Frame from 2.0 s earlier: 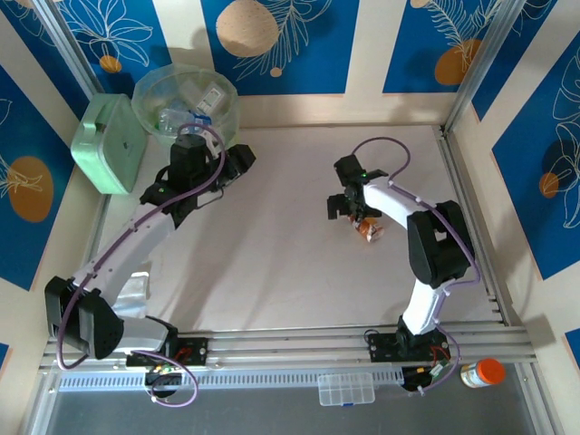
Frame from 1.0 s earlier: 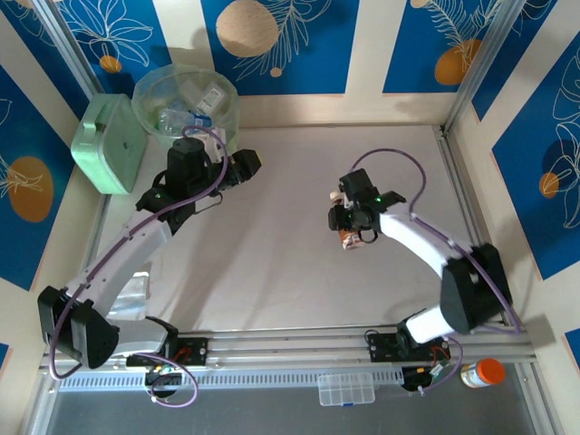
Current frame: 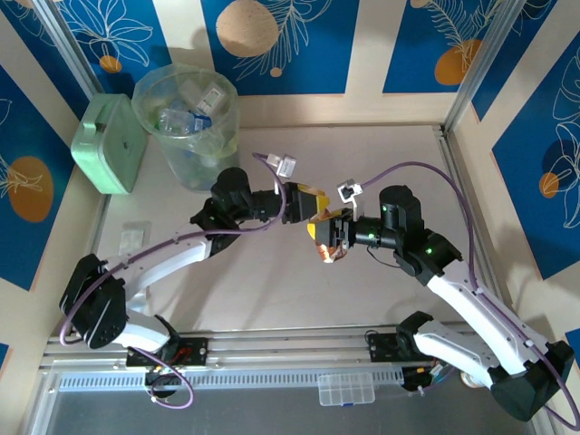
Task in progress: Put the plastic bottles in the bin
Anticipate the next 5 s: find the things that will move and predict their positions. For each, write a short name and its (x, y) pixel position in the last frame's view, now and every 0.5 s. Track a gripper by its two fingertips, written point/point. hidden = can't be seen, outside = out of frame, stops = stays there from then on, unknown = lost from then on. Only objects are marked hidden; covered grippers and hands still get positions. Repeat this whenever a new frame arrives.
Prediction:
orange-brown labeled plastic bottle: (326, 231) (326, 232) (266, 144) (234, 126) (202, 108) (170, 90) stops
robot's left gripper: (323, 195)/(327, 200) (326, 196)/(327, 199) (248, 114)/(250, 114) (157, 50)/(162, 41) (135, 88)/(136, 76) (145, 91)/(145, 76) (134, 94)/(139, 70) (119, 81)/(128, 61) (116, 90)/(131, 71) (119, 102)/(135, 84) (136, 99)/(148, 83)
robot's right gripper: (310, 225)/(319, 219) (308, 226)/(323, 218) (315, 227)/(332, 212) (315, 224)/(333, 212) (305, 222)/(323, 213) (295, 226)/(313, 217) (293, 228)/(312, 218) (292, 228)/(311, 218) (291, 229)/(309, 220) (288, 233)/(307, 223) (288, 234)/(307, 223)

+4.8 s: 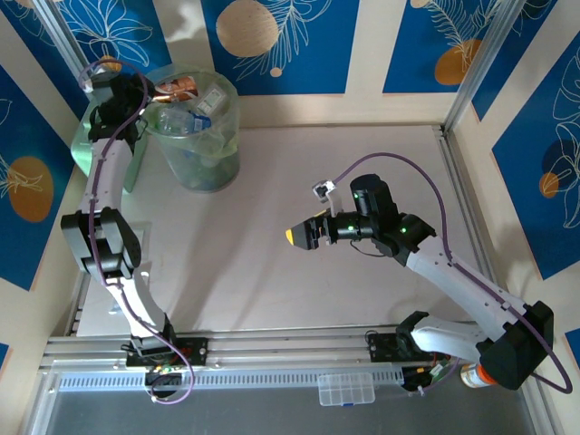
robot's left gripper: (129, 100)/(142, 83) (141, 97)/(153, 81) (138, 93)/(155, 79) (134, 65)/(155, 52) (147, 74)/(160, 66) (150, 84)/(166, 76) (131, 66)/(167, 53) (155, 160)/(190, 160) (161, 205)/(193, 201) (158, 189)/(193, 189) (167, 213)/(198, 213)
robot's right gripper: (288, 233)/(307, 223) (288, 234)/(307, 223) (290, 231)/(311, 221) (293, 231)/(315, 221) (290, 229)/(314, 220) (292, 227)/(315, 217) (313, 206)/(341, 193) (341, 207)/(376, 190) (363, 201)/(396, 194) (372, 207)/(403, 206) (375, 204)/(405, 207)

